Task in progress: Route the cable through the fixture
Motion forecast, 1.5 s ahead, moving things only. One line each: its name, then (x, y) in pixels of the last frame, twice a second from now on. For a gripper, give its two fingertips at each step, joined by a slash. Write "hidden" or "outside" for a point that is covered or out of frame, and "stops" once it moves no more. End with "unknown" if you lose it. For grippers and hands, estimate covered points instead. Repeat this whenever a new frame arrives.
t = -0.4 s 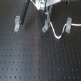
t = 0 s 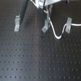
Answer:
white cable: (53, 26) (53, 23) stops
robot gripper: (48, 21)/(49, 21) (47, 15)/(49, 15) (44, 18)/(46, 17) (44, 19)/(46, 19)

